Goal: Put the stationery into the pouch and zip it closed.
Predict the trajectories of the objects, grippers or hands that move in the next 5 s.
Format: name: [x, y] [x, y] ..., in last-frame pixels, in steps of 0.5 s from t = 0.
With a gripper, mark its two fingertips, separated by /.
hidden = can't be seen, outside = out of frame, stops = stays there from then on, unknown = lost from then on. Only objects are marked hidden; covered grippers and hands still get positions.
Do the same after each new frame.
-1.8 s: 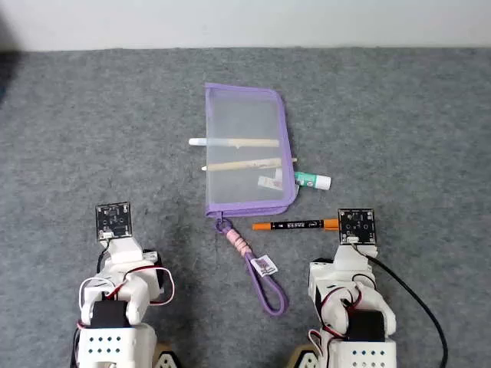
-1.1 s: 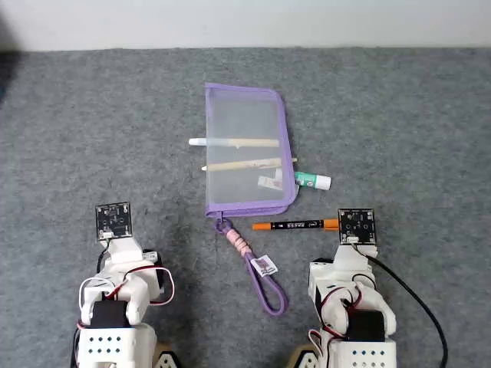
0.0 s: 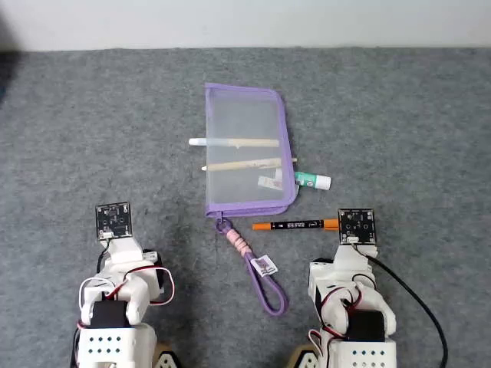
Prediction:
left gripper: [144, 254]/[151, 254] [144, 254]/[151, 254] [144, 254]/[151, 254] [144, 254]/[151, 254] [144, 254]/[151, 254] [144, 254]/[151, 254] [144, 254]/[151, 254] [144, 254]/[151, 254] [144, 254]/[151, 254] [144, 254]/[151, 254] [147, 244]/[153, 244]
right gripper: [319, 261]/[326, 260] [319, 264]/[325, 263] [317, 267]/[324, 266] [320, 236]/[327, 235] [306, 215]/[314, 213] [275, 218]/[288, 209] [247, 226]/[262, 215] [226, 232]/[239, 222] [228, 231]/[234, 225] [233, 223]/[239, 218] [235, 216]/[241, 211]

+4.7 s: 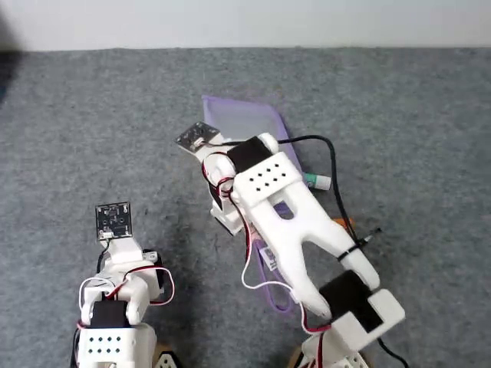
purple mesh zipper pouch: [252, 156] [251, 156] [250, 156] [248, 157] [245, 160] [242, 164] [239, 169] [237, 170] [229, 172] [223, 176] [235, 178]
left gripper: [144, 254]/[151, 254] [149, 237]/[155, 238] [153, 221]/[159, 222] [165, 211]/[177, 214] [182, 204]/[205, 213] [184, 206]/[209, 215] [183, 209]/[204, 217] [184, 209]/[190, 211] [178, 211]/[183, 213] [170, 214]/[176, 216] [175, 215]/[189, 220]
right gripper: [236, 219]/[242, 213] [235, 215]/[241, 209] [233, 211]/[239, 205] [230, 210]/[237, 205] [227, 211]/[233, 206] [221, 217]/[227, 212] [216, 223]/[222, 217] [228, 217]/[234, 212] [267, 207]/[273, 201] [303, 206]/[309, 201] [309, 212]/[315, 207]

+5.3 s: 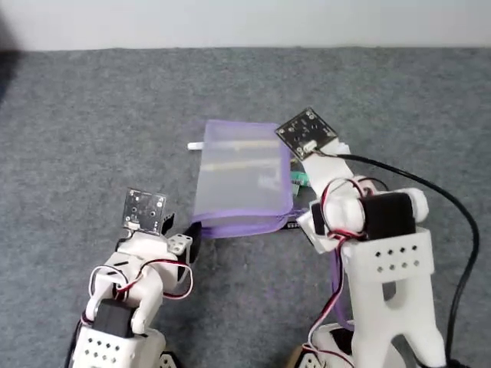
purple mesh zipper pouch: [244, 178] [247, 178] [243, 180] [239, 182] [193, 181] [173, 203] [176, 205] [178, 190] [171, 189] stops
orange and black marker: [302, 225] hidden hidden hidden [302, 225] [302, 225] [302, 225] [302, 225] [302, 225] [301, 226] [316, 227]
blue and cream pen: [233, 145] [233, 145] [232, 147] [231, 149] [230, 158] stops
left gripper: [173, 214]/[199, 222] [190, 203]/[206, 212] [189, 207]/[201, 216] [188, 210]/[196, 219] [143, 202]/[150, 205] [132, 227]/[139, 230] [132, 212]/[140, 215] [130, 191]/[137, 192] [120, 192]/[127, 193] stops
right gripper: [310, 219]/[316, 213] [295, 222]/[302, 217] [297, 219]/[303, 213] [298, 215]/[304, 209] [285, 184]/[293, 178] [262, 181]/[270, 175] [274, 209]/[295, 195] [293, 219]/[314, 205] [295, 224]/[315, 209] [286, 233]/[300, 215] [299, 224]/[309, 212]

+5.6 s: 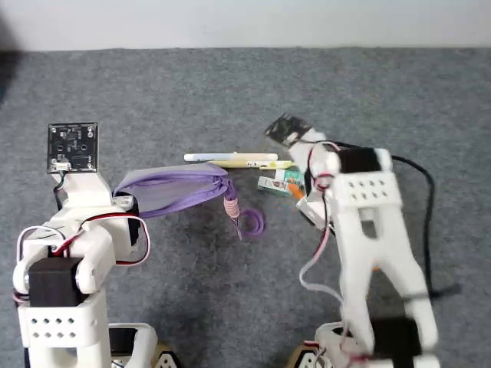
orange and black marker: [334, 227] [264, 199] [180, 156] [156, 145] [175, 182] [152, 189] stops
right gripper: [315, 212]/[321, 207] [255, 172]/[262, 169] [170, 143]/[184, 134] [145, 133]/[161, 124] [166, 174]/[193, 159] [207, 173]/[233, 157] [281, 169]/[306, 163] [273, 178]/[296, 168] [265, 186]/[287, 173] [263, 191]/[283, 176] [265, 193]/[281, 179]

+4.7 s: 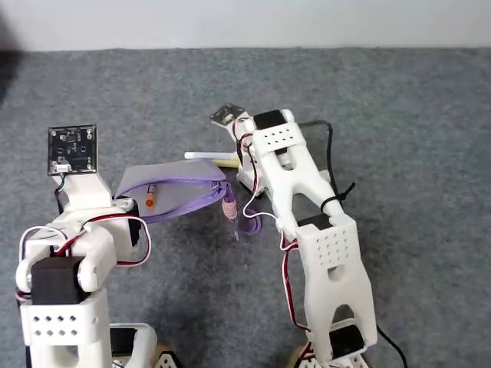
pale green eraser: hidden hidden [275, 189] [269, 187] [235, 186] [183, 167] [177, 179] [172, 178] [181, 186] [166, 197] [166, 197]
right gripper: [262, 193]/[282, 177] [266, 193]/[280, 181] [265, 189]/[278, 181] [260, 182]/[274, 175] [223, 179]/[239, 171] [167, 170]/[188, 157] [162, 178]/[183, 166] [157, 182]/[180, 163] [164, 192]/[192, 164] [229, 173]/[252, 159] [275, 192]/[299, 184]

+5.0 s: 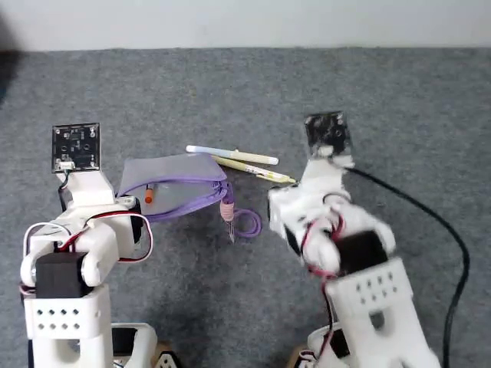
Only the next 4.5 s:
pale green eraser: [166, 197] [166, 197] [166, 197] [166, 197] [166, 197] [164, 195] [160, 189] [156, 183] stops
green and white glue stick: hidden [304, 186] [304, 186] [304, 186] [305, 184] [291, 173] [253, 148] [214, 124] [224, 148] [206, 158]
left gripper: [123, 195]/[130, 196] [123, 195]/[130, 196] [123, 195]/[130, 196] [123, 195]/[130, 196] [123, 195]/[130, 196] [122, 192]/[129, 194] [122, 187]/[129, 188] [121, 181]/[128, 182] stops
right gripper: [275, 192]/[299, 184] [293, 170]/[318, 177] [297, 170]/[319, 180] [302, 176]/[320, 188] [306, 174]/[318, 183] [288, 158]/[305, 165] [246, 128]/[268, 129] [203, 97]/[231, 94] [212, 126]/[241, 118] [189, 144]/[220, 131]

